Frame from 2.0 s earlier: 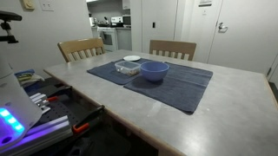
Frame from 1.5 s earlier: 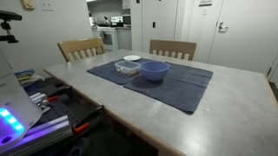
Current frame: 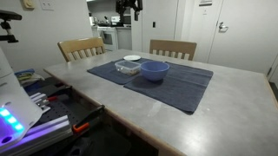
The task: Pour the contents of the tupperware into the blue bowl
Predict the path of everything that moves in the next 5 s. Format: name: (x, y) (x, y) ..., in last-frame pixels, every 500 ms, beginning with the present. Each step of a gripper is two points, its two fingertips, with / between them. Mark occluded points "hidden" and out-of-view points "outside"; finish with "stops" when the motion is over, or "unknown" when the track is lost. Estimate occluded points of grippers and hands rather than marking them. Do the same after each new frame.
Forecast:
gripper: (136, 21)/(123, 22) (129, 39)/(119, 39) (124, 46)/(114, 42) (121, 50)/(109, 46) (122, 52)/(111, 49) (119, 55)/(110, 53) (122, 60)/(114, 57) (122, 62)/(114, 59) (122, 65)/(114, 62) (121, 66)/(114, 63) (119, 66)/(115, 65)

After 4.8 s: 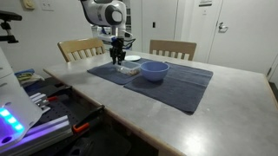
clear plastic tupperware: (128, 68) (127, 68) (126, 67) (126, 64) (126, 59) (130, 53) (136, 48) (138, 48) (140, 47) stops
brown snack pieces: (132, 71) (132, 71) (131, 71) (131, 67) (131, 63) (135, 56) (140, 51) (143, 51) (144, 50) (144, 49) (146, 49)
gripper: (120, 66)/(115, 64) (117, 66)/(117, 65) (117, 65)/(116, 65) (116, 64)/(115, 63) (116, 59)/(115, 59) (119, 52)/(118, 52) (124, 48)/(123, 48) (126, 47)/(125, 47) (127, 47)/(126, 47) (126, 45)/(125, 45) (128, 45)/(127, 45)

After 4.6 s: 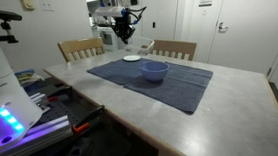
clear plastic tupperware: (139, 46) (141, 46) (143, 45) (145, 44) (145, 44) (145, 44) (145, 44) (145, 44) (145, 44) (146, 43) (148, 42)
brown snack pieces: (144, 49) (146, 49) (149, 48) (150, 48) (150, 48) (150, 48) (150, 48) (150, 48) (150, 47) (151, 47) (153, 47)
gripper: (126, 45)/(125, 45) (128, 45)/(127, 45) (130, 44)/(129, 44) (132, 44)/(130, 44) (131, 44)/(130, 44) (131, 44)/(130, 44) (131, 44)/(130, 44) (131, 44)/(130, 44) (132, 44)/(131, 43) (132, 43)/(131, 42) (135, 40)/(134, 40)

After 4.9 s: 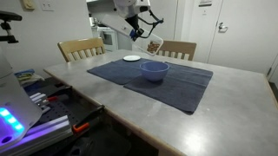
brown snack pieces: (153, 47) (154, 47) (154, 49) (153, 50) (152, 52) (151, 52) (150, 53) (149, 54) (150, 54) (150, 54) (151, 52)
gripper: (134, 41)/(133, 40) (136, 38)/(135, 37) (136, 38)/(134, 37) (135, 38)/(134, 37) (135, 39)/(134, 38) (135, 39)/(134, 38) (135, 38)/(134, 37) (135, 38)/(134, 37) (135, 37)/(134, 36) (136, 35)/(135, 34) (137, 34)/(136, 33)

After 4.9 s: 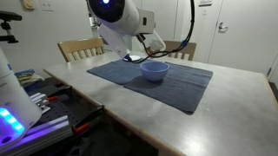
clear plastic tupperware: (150, 42) (151, 40) (152, 40) (153, 39) (153, 38) (155, 37) (156, 39) (157, 42) (157, 44) stops
brown snack pieces: (151, 52) (152, 51) (153, 51) (154, 50) (155, 50) (156, 50) (158, 52) (159, 54) (159, 60) (157, 71) hidden
gripper: (136, 34)/(135, 33) (138, 32)/(137, 31) (138, 31)/(137, 30) (140, 29)/(139, 27) (140, 27)/(139, 26) (142, 28)/(141, 26) (144, 30)/(143, 28) (145, 32)/(144, 31) (146, 35)/(145, 34) stops

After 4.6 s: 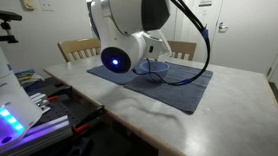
clear plastic tupperware: (157, 45) (156, 46) (155, 47) (155, 48) (156, 49) (153, 46) (147, 46) (139, 48) (134, 51) (125, 63) (126, 65)
gripper: (146, 35)/(145, 34) (145, 35)/(144, 34) (143, 37)/(142, 36) (143, 41)/(142, 40) (144, 40)/(143, 39) (142, 39)/(141, 38) (137, 40)/(136, 39) (128, 43)/(127, 42) (123, 48)/(123, 47) (115, 59)/(115, 58) (116, 62)/(116, 61)

